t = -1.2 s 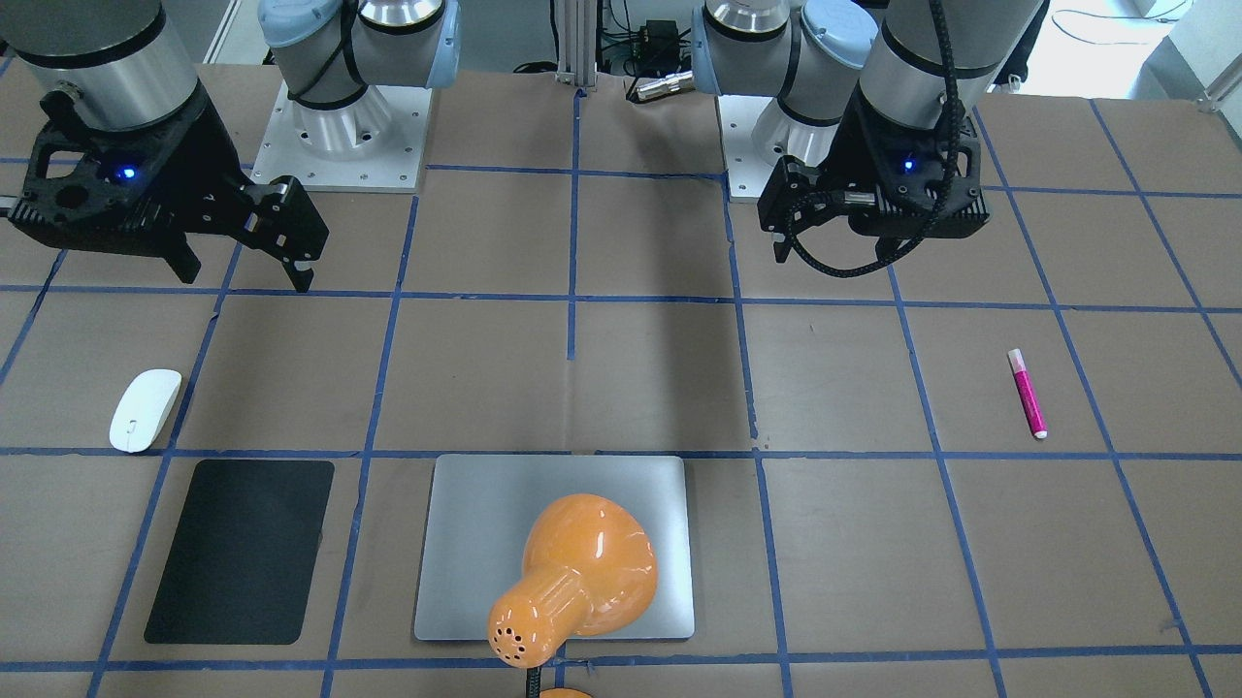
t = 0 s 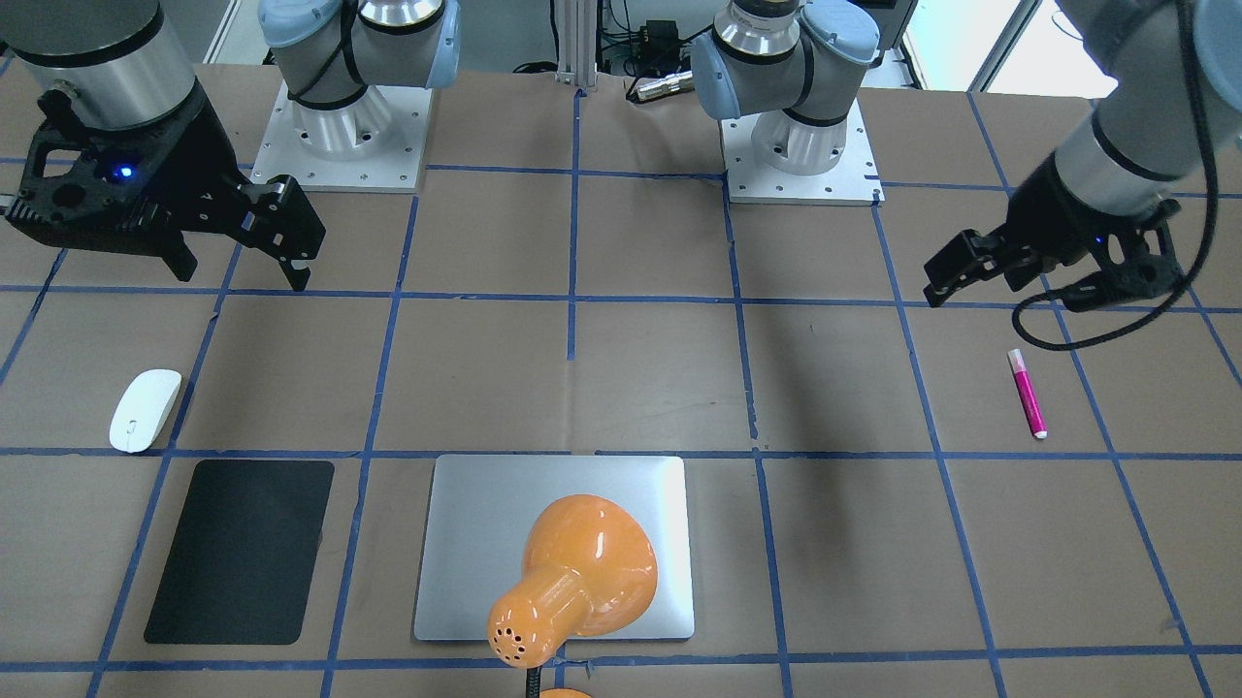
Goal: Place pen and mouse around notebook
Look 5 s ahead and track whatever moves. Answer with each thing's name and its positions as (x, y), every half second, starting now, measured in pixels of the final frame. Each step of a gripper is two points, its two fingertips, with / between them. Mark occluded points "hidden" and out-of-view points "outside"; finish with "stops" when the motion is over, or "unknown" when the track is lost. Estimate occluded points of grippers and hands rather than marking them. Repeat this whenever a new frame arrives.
pink pen with white cap: (1027, 394) (1027, 394) (1027, 394) (1027, 394) (1029, 393) (1031, 392) (1007, 385) (915, 361) (822, 337) (743, 330) (663, 337)
white computer mouse: (146, 409) (146, 409) (146, 409) (146, 409) (146, 409) (146, 409) (146, 409) (146, 409) (146, 409) (141, 411) (167, 448)
robot's left gripper: (1027, 305)/(961, 316) (1070, 368)/(1007, 367) (1084, 382)/(1026, 379) (1067, 389)/(1015, 387) (1036, 391)/(1010, 390) (1027, 388)/(1014, 387) (1023, 371)/(1012, 371) (962, 332)/(951, 334) (842, 314)/(832, 319) (699, 328)/(691, 337) (604, 327)/(599, 336)
robot's right gripper: (298, 283)/(194, 274) (226, 282)/(124, 268) (72, 274)/outside (90, 348)/(12, 322) (150, 405)/(82, 381) (180, 410)/(115, 390) (182, 412)/(115, 396) (177, 411)/(116, 399) (176, 410)/(127, 402) (167, 413)/(121, 406) (198, 459)/(147, 456)

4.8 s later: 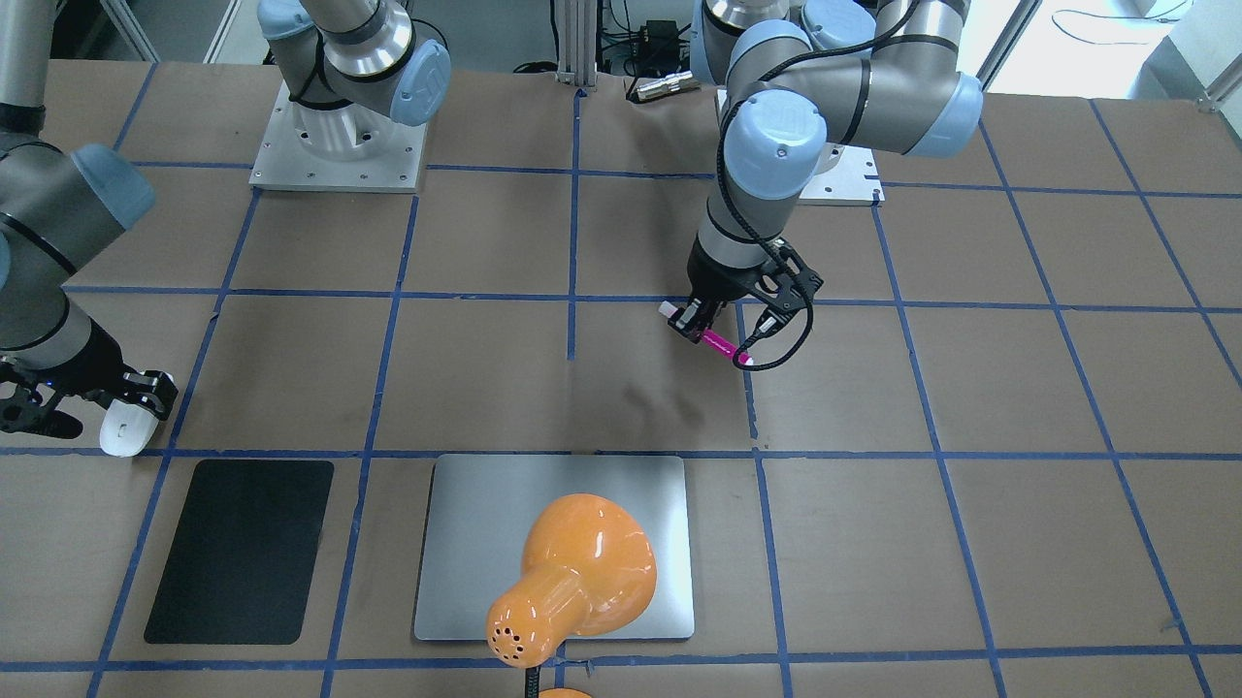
pink pen with white cap: (706, 334) (611, 341) (577, 352) (578, 366) (578, 372) stops
white computer mouse: (136, 413) (204, 491) (232, 523) (237, 530) stops
robot's left gripper: (640, 332)/(634, 341) (582, 329)/(578, 339) (560, 353)/(557, 364) (571, 364)/(567, 375) (574, 359)/(566, 385) (595, 349)/(577, 408) (707, 348)/(671, 401) (856, 305)/(802, 343) (928, 265)/(857, 277) (896, 252)/(822, 266) (880, 245)/(796, 255)
robot's right gripper: (172, 432)/(122, 426) (239, 492)/(186, 491) (267, 521)/(215, 521) (268, 522)/(215, 522) (268, 502)/(189, 500) (256, 381)/(168, 375) (306, 275)/(216, 261) (318, 274)/(224, 259) (331, 295)/(234, 279) stops

